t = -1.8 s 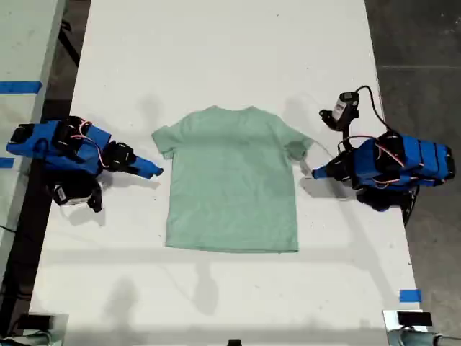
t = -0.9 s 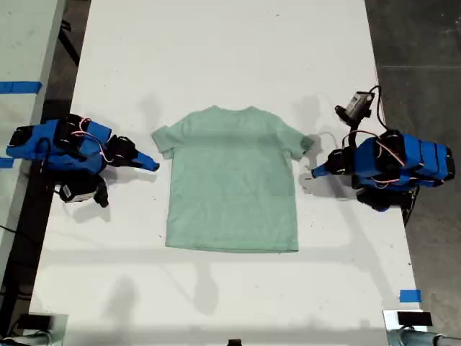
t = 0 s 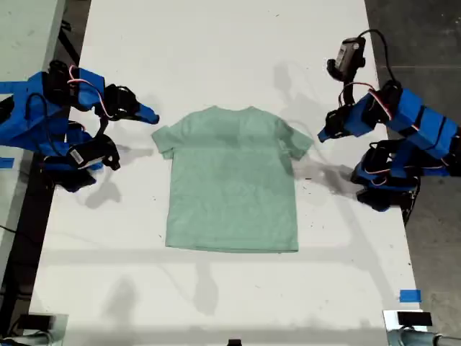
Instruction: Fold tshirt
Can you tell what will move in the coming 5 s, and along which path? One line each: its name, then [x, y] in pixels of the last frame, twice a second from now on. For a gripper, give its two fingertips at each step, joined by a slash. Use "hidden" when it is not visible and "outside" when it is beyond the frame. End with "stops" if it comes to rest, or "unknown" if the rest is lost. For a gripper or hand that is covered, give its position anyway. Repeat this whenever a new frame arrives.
robot's left gripper: [156, 122]/[156, 122] [157, 109]/[159, 109] [157, 109]/[164, 108] [157, 109]/[164, 108] [157, 109]/[163, 108] [157, 109]/[163, 108] [157, 109]/[163, 108] [158, 111]/[164, 111] [159, 111]/[166, 111] [166, 119]/[178, 120] [164, 125]/[176, 126]
robot's right gripper: [321, 137]/[321, 137] [322, 131]/[311, 134] [322, 135]/[302, 140] [317, 136]/[299, 141] [315, 138]/[308, 141] [316, 139]/[316, 139] [293, 121]/[292, 121] [253, 135]/[251, 135] [247, 126]/[234, 131] [274, 123]/[266, 126] [283, 125]/[275, 129]

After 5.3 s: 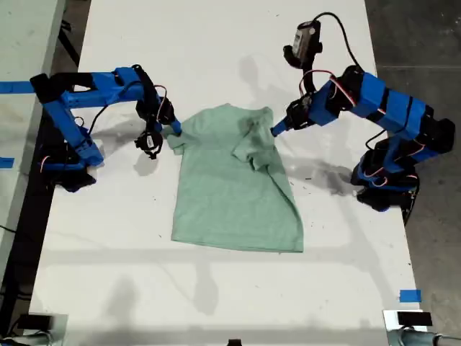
green t-shirt: [233, 180] [229, 176] [224, 173] [222, 173] [223, 173] [223, 173] [223, 173] [223, 173] [223, 173] [223, 172] [228, 171]
robot's left gripper: [162, 131]/[174, 133] [165, 128]/[165, 128] [181, 106]/[182, 106] [214, 121]/[218, 122] [217, 113]/[232, 117] [209, 136]/[222, 141] [204, 158]/[218, 163] [198, 163]/[211, 166] [196, 163]/[208, 167] [192, 164]/[204, 167] [191, 164]/[203, 168]
robot's right gripper: [284, 126]/[277, 129] [290, 126]/[284, 129] [292, 128]/[287, 131] [293, 130]/[287, 132] [294, 142]/[285, 146] [294, 177]/[286, 183] [292, 200]/[283, 208] [292, 213]/[282, 222] [283, 217]/[273, 227] [288, 216]/[278, 226] [286, 217]/[285, 217]

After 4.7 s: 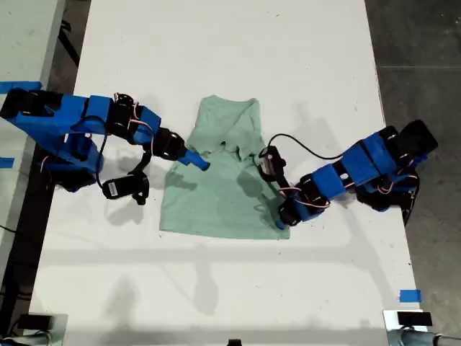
green t-shirt: [224, 172] [231, 171] [224, 171] [218, 172] [218, 172] [217, 172] [216, 172] [214, 173] [211, 174] [216, 173] [220, 173]
robot's left gripper: [192, 164]/[204, 167] [191, 164]/[203, 168] [192, 165]/[204, 168] [190, 165]/[202, 168] [183, 176]/[195, 179] [155, 210]/[170, 211] [155, 219]/[171, 222] [160, 225]/[170, 226] [155, 219]/[156, 219] [185, 217]/[186, 217] [201, 222]/[218, 225]
robot's right gripper: [287, 217]/[282, 222] [292, 213]/[292, 213] [266, 211]/[266, 212] [232, 209]/[224, 217] [249, 191]/[242, 196] [260, 190]/[255, 194] [261, 189]/[256, 193] [265, 189]/[260, 193] [268, 190]/[263, 194] stops

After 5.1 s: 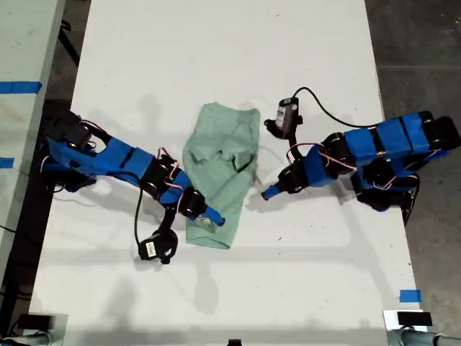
green t-shirt: [220, 173] [220, 173] [220, 173] [220, 173] [220, 173] [220, 173] [220, 173] [220, 173] [218, 181] [215, 190] [212, 195]
robot's left gripper: [198, 220]/[217, 224] [166, 214]/[183, 215] [163, 221]/[180, 221] [168, 225]/[180, 225] [179, 228]/[194, 229] [180, 229]/[195, 230] [184, 233]/[198, 234] [190, 234]/[201, 235] [190, 232]/[190, 232] [195, 246]/[195, 246] [189, 260]/[189, 260]
robot's right gripper: [271, 189]/[266, 193] [271, 200]/[269, 202] [256, 218]/[253, 221] [249, 225]/[237, 234] [247, 228]/[233, 237] [236, 225]/[223, 234] [235, 227]/[222, 235] [232, 229]/[221, 236] [233, 229]/[229, 232] [233, 240]/[232, 241] [236, 249]/[235, 250]

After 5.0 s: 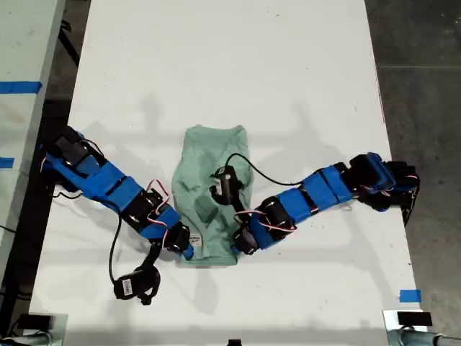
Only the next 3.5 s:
green t-shirt: [212, 195] [215, 176] [215, 163] stops
robot's left gripper: [189, 260]/[189, 260] [201, 202]/[201, 202] [203, 151]/[203, 151] [199, 129]/[210, 128] [173, 103]/[194, 96] [155, 139]/[155, 139] [156, 155]/[157, 155] [149, 184]/[153, 183]
robot's right gripper: [236, 249]/[235, 250] [227, 199]/[227, 199] [232, 155]/[231, 155] [242, 135]/[233, 139] [268, 118]/[257, 121] [313, 144]/[312, 144] [314, 167]/[314, 167] [313, 172]/[312, 172]

